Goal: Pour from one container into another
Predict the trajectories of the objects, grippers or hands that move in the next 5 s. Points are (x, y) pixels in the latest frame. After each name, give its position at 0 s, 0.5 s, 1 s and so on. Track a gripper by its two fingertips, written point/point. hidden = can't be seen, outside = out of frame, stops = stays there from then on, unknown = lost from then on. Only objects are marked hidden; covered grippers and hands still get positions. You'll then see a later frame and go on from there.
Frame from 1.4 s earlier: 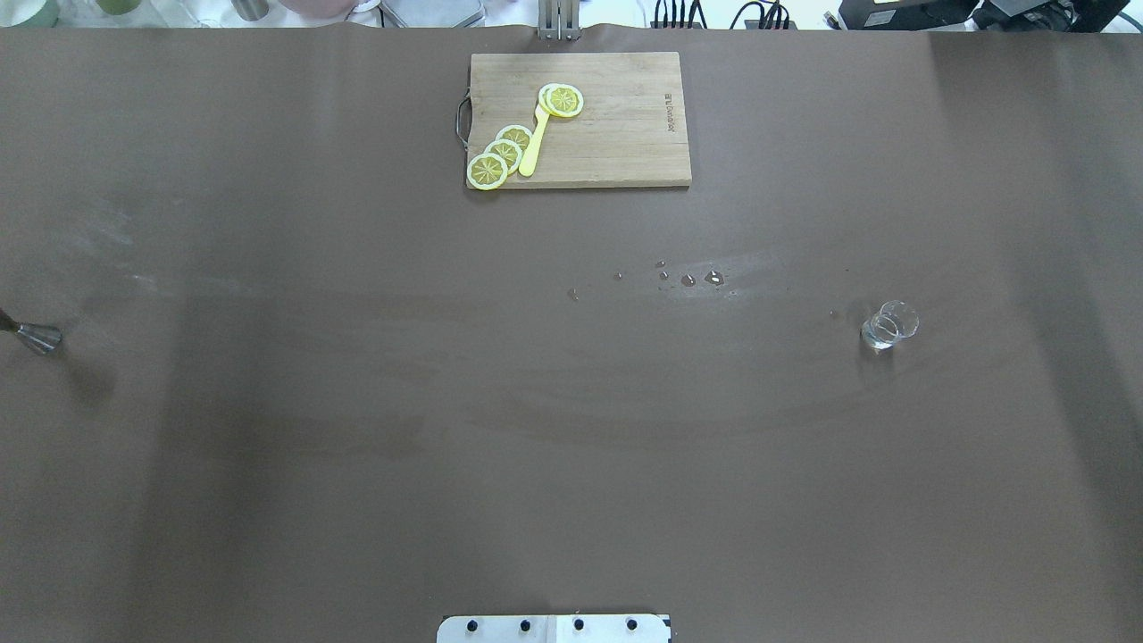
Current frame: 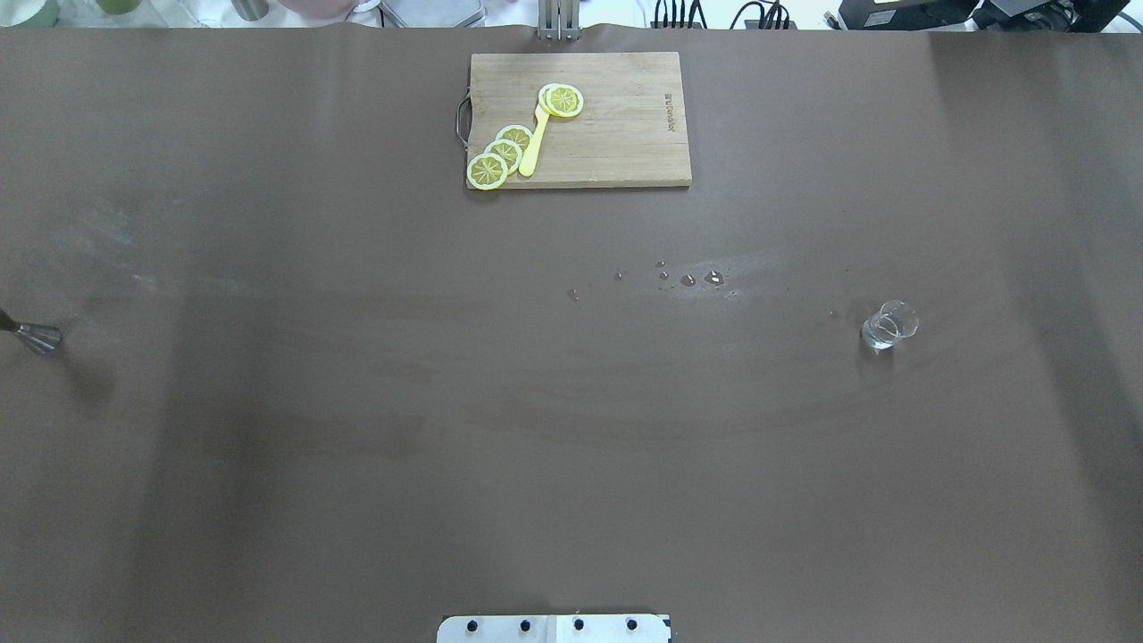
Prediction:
robot's right gripper: outside outside outside outside outside outside outside outside outside (1115, 211)/outside (1048, 248)/(1084, 226)

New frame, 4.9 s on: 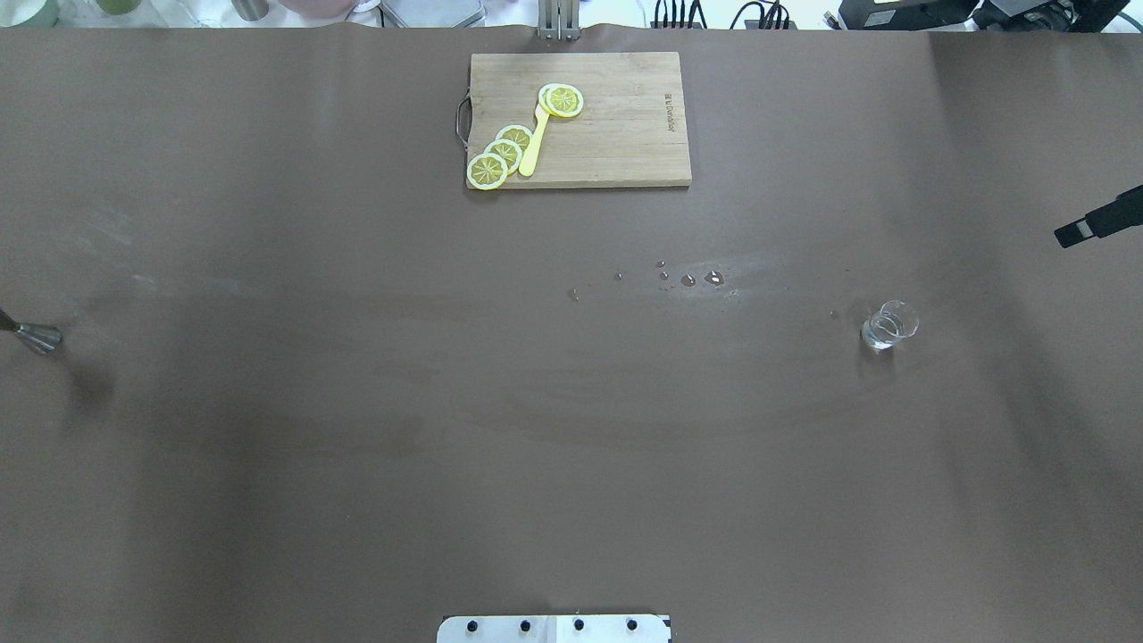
robot's left gripper: outside outside outside outside outside outside outside outside outside outside/(4, 400) outside
robot's right gripper: (1059, 240)/(1100, 220) (1033, 263)/(1057, 229) (1048, 287)/(1059, 237) (1046, 302)/(1042, 238) (1002, 299)/(992, 235) (969, 323)/(952, 260) (964, 341)/(945, 278) (948, 352)/(929, 291) (929, 352)/(910, 292) (911, 347)/(893, 288) (907, 345)/(890, 286)

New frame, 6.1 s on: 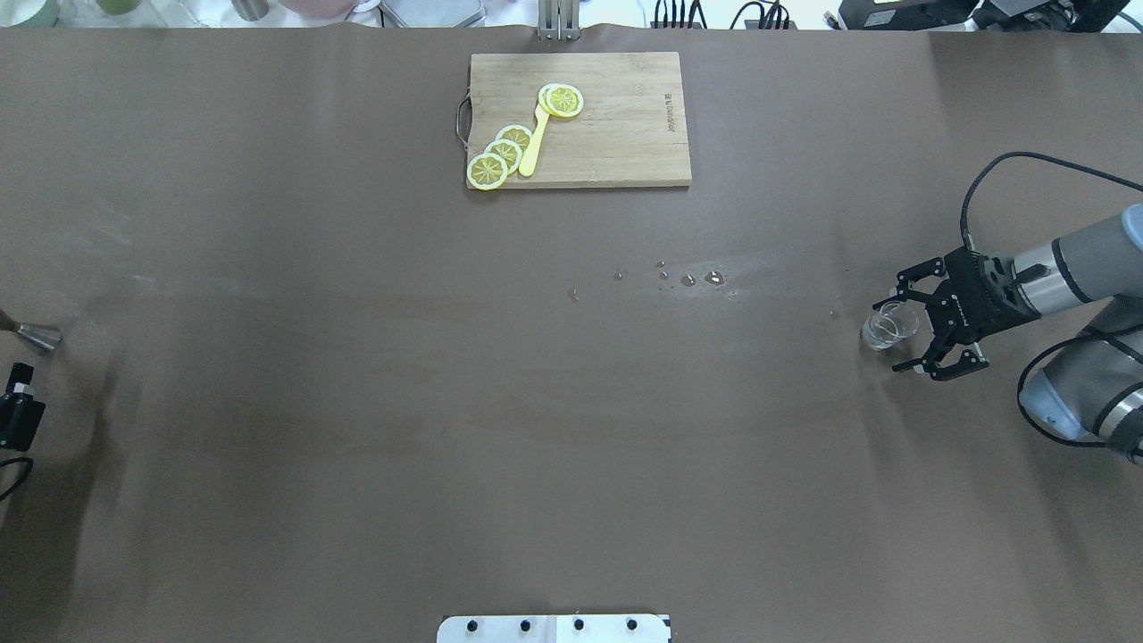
small clear glass cup: (889, 325) (891, 326) (897, 308) (908, 253) (919, 198) (926, 153) (925, 145) (917, 135) (921, 120) (923, 110) (905, 106)
steel jigger: (23, 330) (23, 330) (23, 330) (23, 330) (23, 330) (21, 330) (20, 329) (34, 309) (152, 279) (291, 243) (420, 205)
robot's left gripper: outside/(21, 364) outside/(30, 351) outside/(14, 336) outside/(28, 335) outside/(34, 316) outside/(37, 311) (7, 316)/(23, 311) (32, 301)/(48, 296) (165, 273)/(180, 270) (293, 243)/(310, 242) (412, 208)/(430, 209)
robot's right gripper: (894, 367)/(876, 310) (889, 365)/(874, 318) (890, 336)/(881, 304) (916, 283)/(910, 250) (922, 223)/(918, 188) (910, 177)/(908, 142) (910, 170)/(908, 135) (901, 162)/(900, 127) (903, 145)/(903, 108) (908, 136)/(907, 98) (890, 138)/(890, 99)

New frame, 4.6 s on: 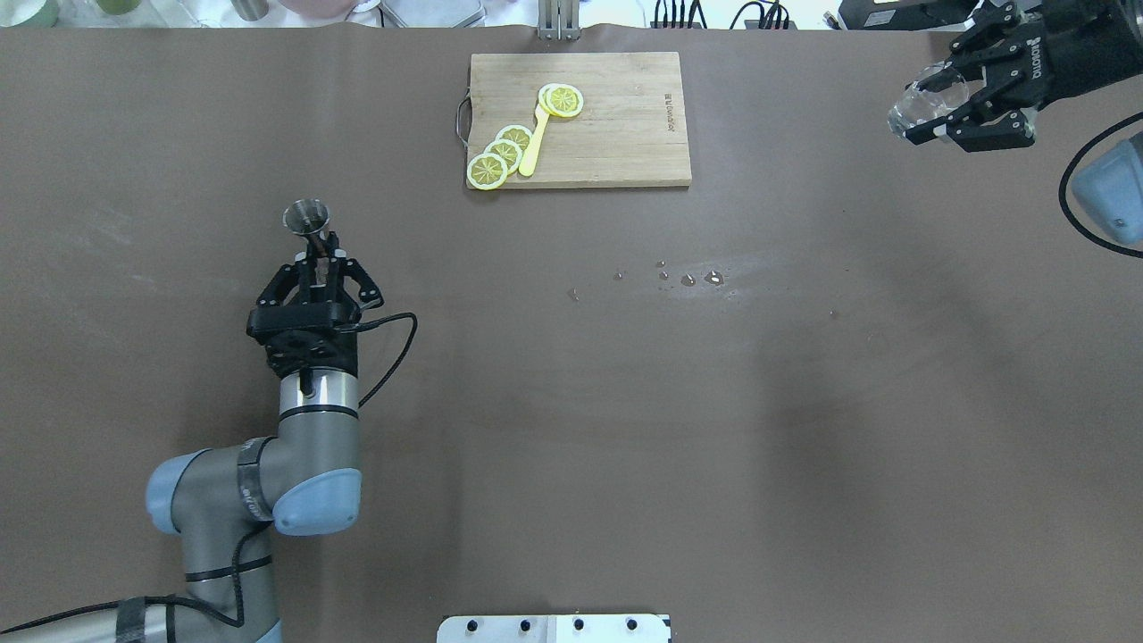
small clear glass cup: (923, 109) (901, 106) (850, 120) (824, 118) (813, 113) (791, 105) (767, 96) (742, 109) (716, 126) (711, 145) (707, 150)
steel jigger: (314, 236) (443, 199) (514, 172) (565, 146) (581, 148) (600, 166) (619, 187) (623, 193) (625, 198) stops
robot's left gripper: (316, 236)/(333, 235) (433, 204)/(450, 206) (510, 179)/(527, 184) (553, 159)/(570, 164) (576, 160)/(592, 165) (582, 172)/(598, 178) (611, 199)/(627, 205) (619, 204)/(635, 210) (619, 207)/(635, 214) stops
robot's right gripper: (907, 137)/(907, 98) (884, 135)/(885, 97) (833, 151)/(835, 110) (813, 161)/(809, 116) (797, 152)/(793, 106) (793, 156)/(789, 112) (762, 140)/(758, 98) (741, 147)/(734, 106) (725, 168)/(716, 127) (724, 187)/(713, 147) (723, 191)/(711, 151)

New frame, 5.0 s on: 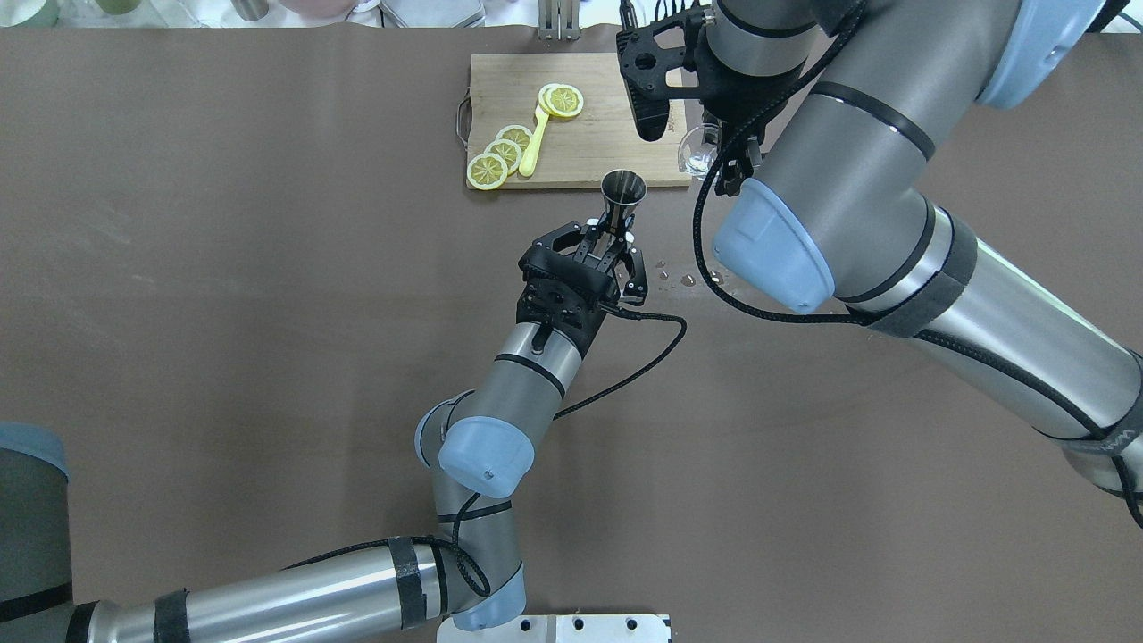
small clear glass cup: (707, 150) hidden hidden hidden hidden hidden (679, 168) (684, 170) (679, 167) (679, 161) hidden
robot's right gripper: (723, 190)/(711, 151) (705, 183)/(692, 144) (711, 182)/(697, 145) (708, 188)/(694, 151) (700, 183)/(686, 147) (687, 179)/(672, 145) (690, 191)/(674, 157) (696, 200)/(679, 167) (691, 192)/(674, 160) (693, 185)/(676, 152) (683, 180)/(665, 148)

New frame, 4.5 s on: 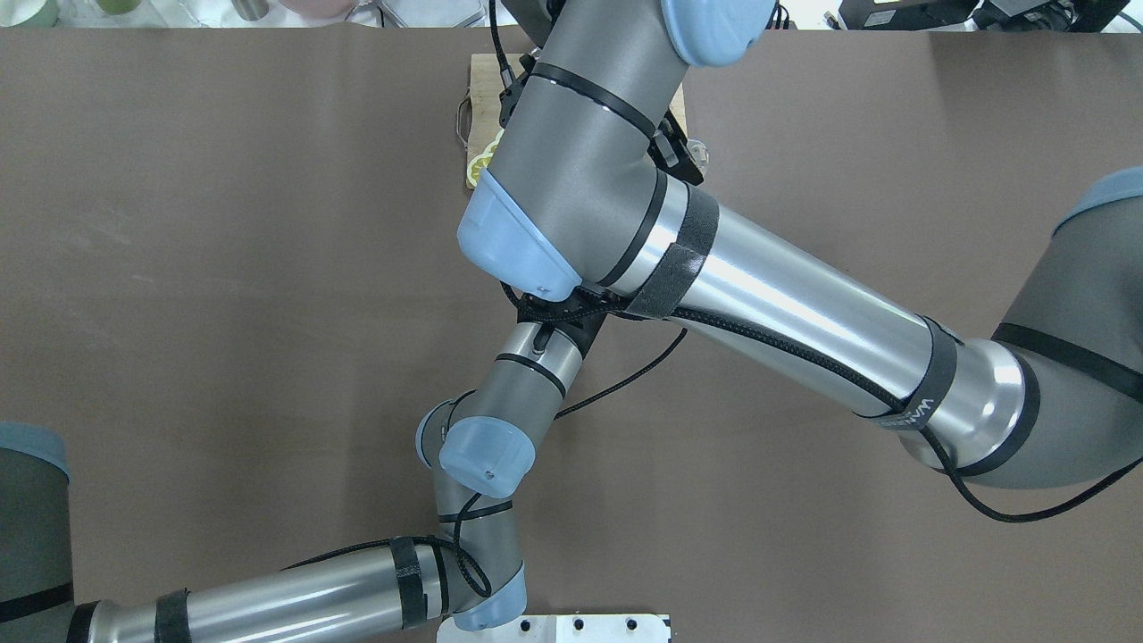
small clear glass cup: (679, 161) hidden hidden (745, 100) (807, 105) (852, 132) (867, 168) (883, 205) (884, 241) (869, 277) (829, 316)
steel jigger: hidden hidden hidden (620, 204) (619, 203) (611, 202) (551, 198) (490, 193) (410, 199) (310, 214) (228, 230)
robot's left gripper: (616, 212)/(632, 219) (616, 211)/(631, 218) (616, 212)/(631, 219) (615, 211)/(630, 218) (614, 211)/(630, 217) (599, 206)/(615, 214) (551, 204)/(567, 213) (490, 189)/(506, 198) (435, 192)/(452, 201) (326, 212)/(342, 220) (238, 223)/(254, 229)
robot's right gripper: (693, 185)/(676, 153) (685, 181)/(667, 149) (681, 161)/(663, 127) (756, 140)/(739, 103) (818, 144)/(802, 104) (848, 169)/(835, 129) (862, 207)/(852, 167) (880, 239)/(875, 202) (875, 256)/(873, 220) (862, 294)/(861, 260) (819, 327)/(818, 294)

